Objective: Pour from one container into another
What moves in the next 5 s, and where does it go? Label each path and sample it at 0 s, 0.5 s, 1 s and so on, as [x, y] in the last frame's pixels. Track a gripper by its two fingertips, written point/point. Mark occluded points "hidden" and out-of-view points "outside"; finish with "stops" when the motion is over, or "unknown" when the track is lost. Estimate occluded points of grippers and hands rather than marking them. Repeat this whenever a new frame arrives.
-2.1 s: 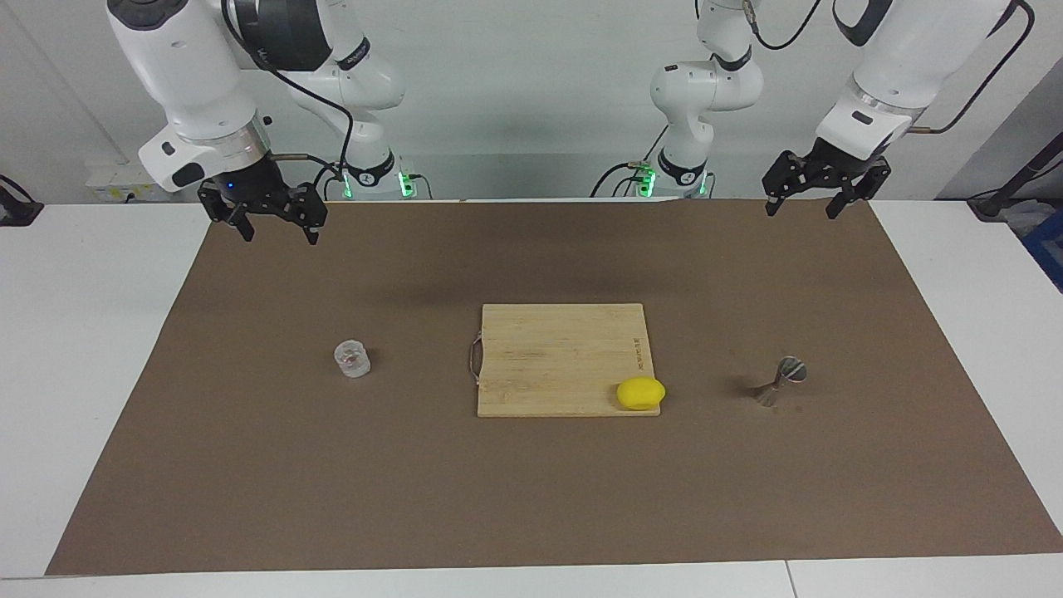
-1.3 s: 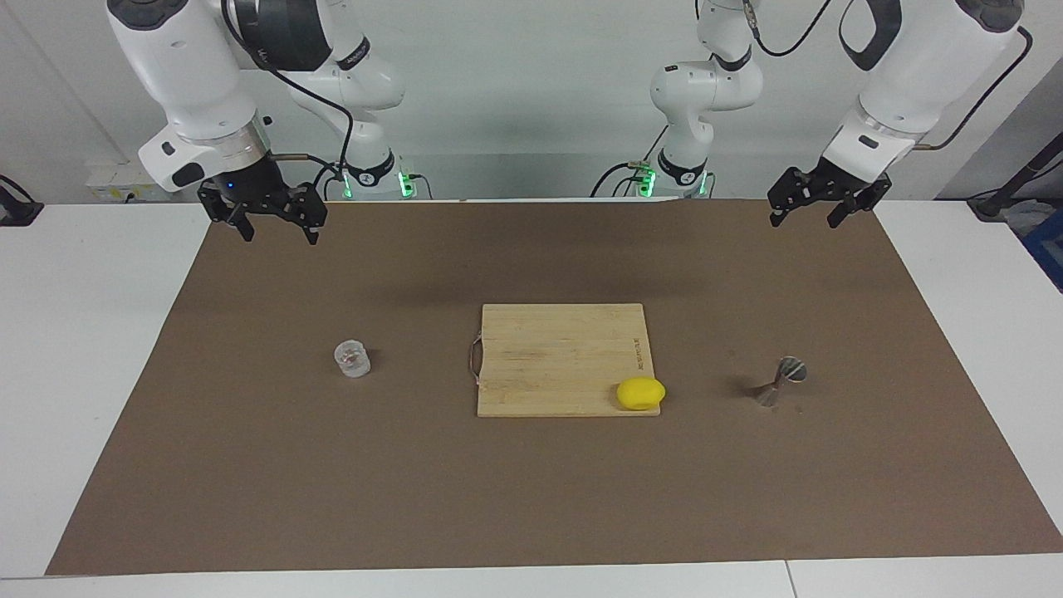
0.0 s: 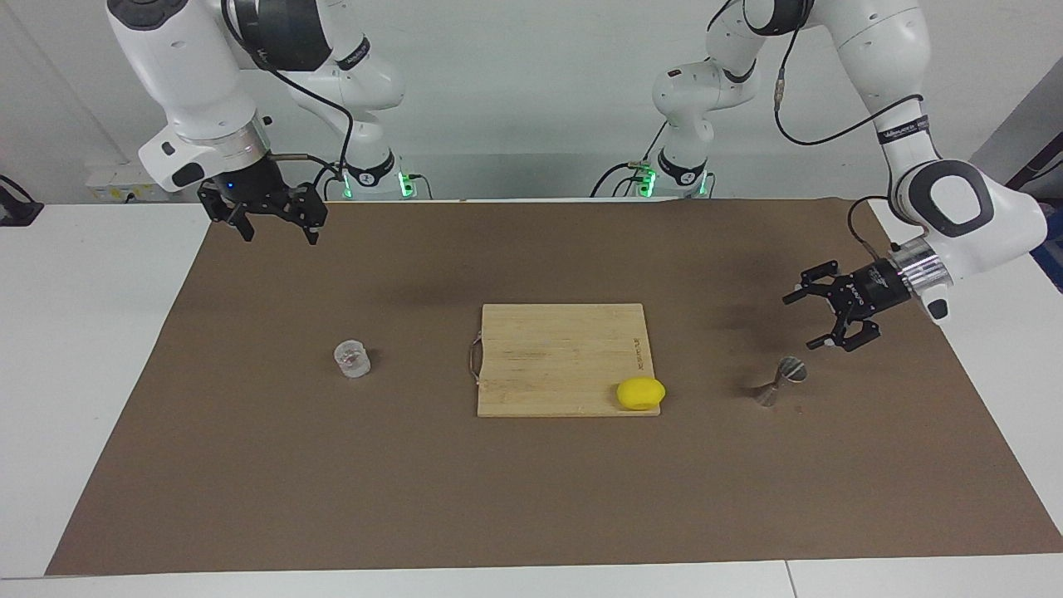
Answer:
metal jigger: [782, 382] [782, 382] [782, 382] [782, 382] [782, 382] [782, 382] [781, 382] [772, 381] [727, 373] [629, 356] [537, 344]
robot's left gripper: [811, 346]/[787, 305] [826, 367]/[788, 329] [821, 379]/[780, 342] [817, 381]/[778, 348] [809, 381]/[776, 353] [804, 380]/[781, 359] [803, 379]/[781, 360] [800, 379]/[778, 360] [752, 373]/[732, 350] [645, 353]/[629, 328] [542, 337]/[527, 315]
robot's right gripper: [252, 236]/[312, 239] [252, 236]/[312, 239] [252, 236]/[312, 239] [252, 236]/[312, 239] [252, 236]/[312, 239] [252, 236]/[312, 239] [252, 236]/[312, 239] [252, 236]/[312, 239] [252, 235]/[310, 242] [264, 228]/[307, 252] [278, 261]/[297, 296]

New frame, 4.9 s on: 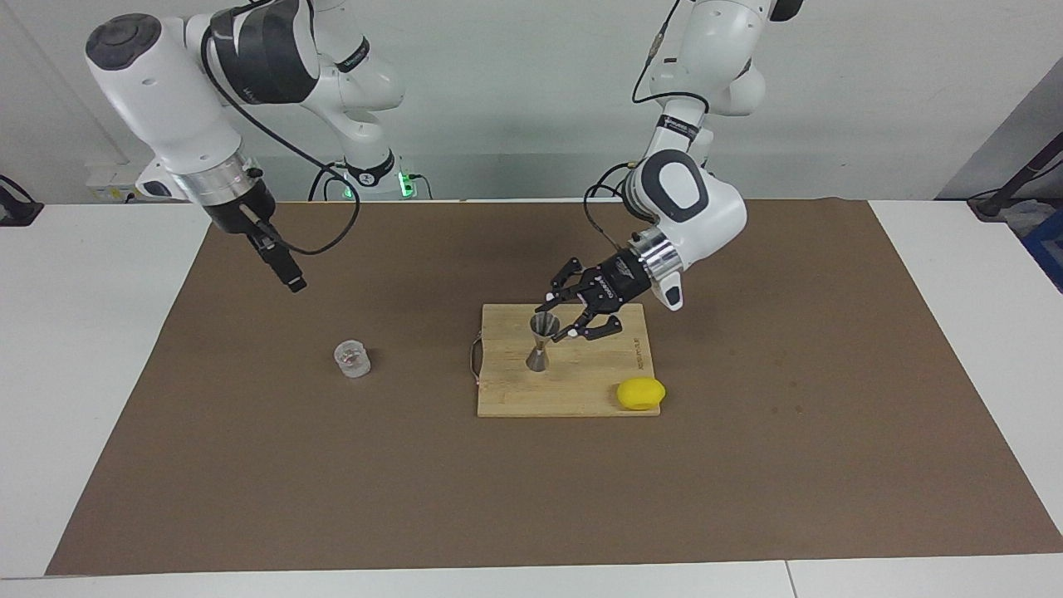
metal jigger: [541, 342] [523, 350] [518, 362] stops
small clear cup: [352, 359] [352, 359] [352, 359] [352, 359] [352, 359] [352, 359] [352, 357] [351, 355] [374, 355] [410, 356] [446, 357]
robot's left gripper: [557, 340]/[542, 317] [535, 349]/[520, 327] [529, 363]/[514, 341] [535, 370]/[516, 342] [560, 359]/[532, 317] [640, 344]/[621, 305] [744, 335]/[733, 302] [768, 316]/[786, 289] [780, 287]/[824, 278] [780, 227]/[832, 223] [778, 222]/[831, 219]
robot's right gripper: [275, 252]/[299, 285] [300, 295]/[306, 335] [315, 326]/[314, 368] [323, 334]/[317, 376] [332, 340]/[327, 381] [349, 336]/[345, 376] [353, 337]/[351, 375] [355, 347]/[354, 368] [368, 350]/[364, 372] [412, 351]/[406, 375] [448, 350]/[442, 375]

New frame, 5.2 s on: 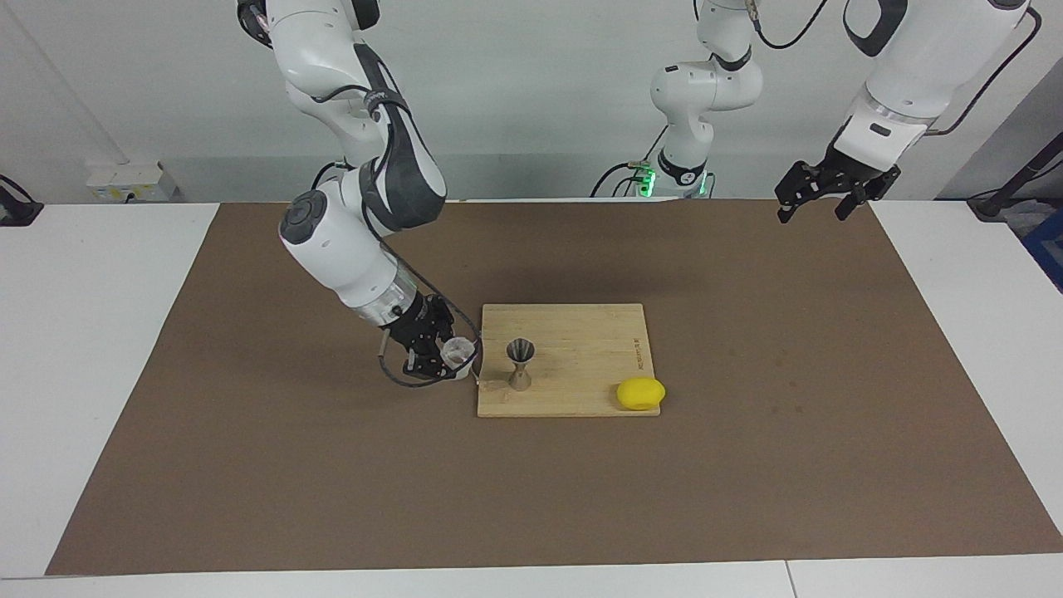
small clear cup: [457, 357] [476, 356] [486, 356] [484, 358] [485, 358] [488, 357] [491, 356] [494, 354] [496, 353] [496, 351] [472, 356]
robot's right gripper: [457, 351]/[451, 375] [478, 351]/[475, 375] [481, 351]/[480, 374] [477, 353]/[480, 374] [479, 353]/[484, 374] [483, 352]/[490, 371] [488, 349]/[497, 368] [489, 348]/[498, 367] [488, 347]/[497, 366] [493, 344]/[499, 365] [475, 351]/[475, 374]

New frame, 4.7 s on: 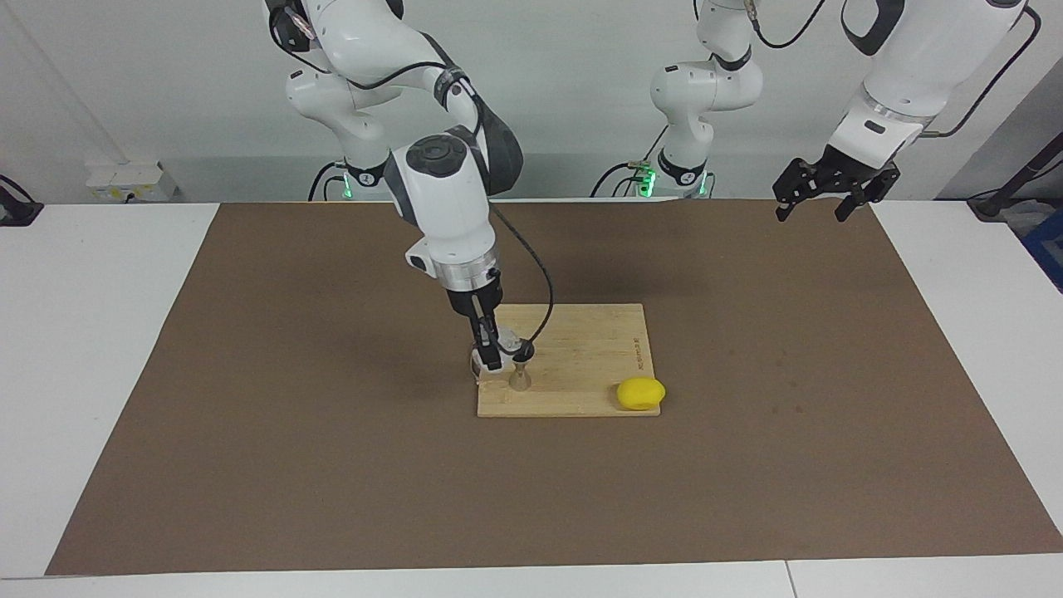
small clear cup: [497, 350] [459, 359] [409, 363] [370, 362] [349, 360] stops
robot's right gripper: [491, 345]/[495, 366] [464, 353]/[462, 377] [409, 358]/[406, 382] [370, 356]/[368, 378] [350, 356]/[348, 378] [350, 354]/[347, 379] [337, 345]/[336, 384] [306, 338]/[321, 370] [287, 336]/[326, 355] [312, 318]/[358, 329] [253, 264]/[306, 274]

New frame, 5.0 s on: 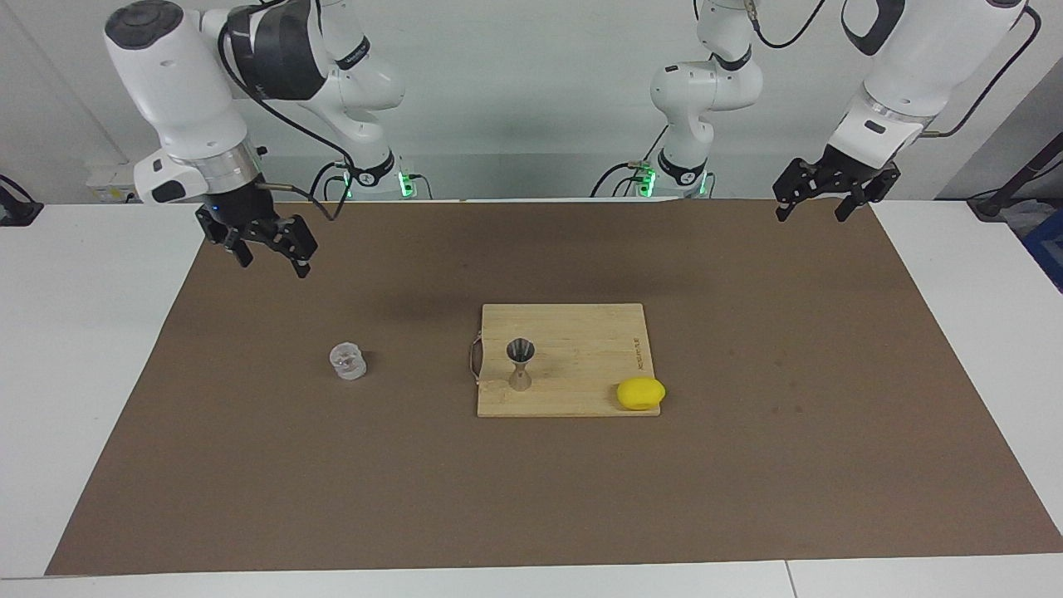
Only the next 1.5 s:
robot's right gripper: [249, 263]/[303, 273] [204, 232]/[259, 244] [242, 233]/[300, 239] [244, 232]/[302, 238]

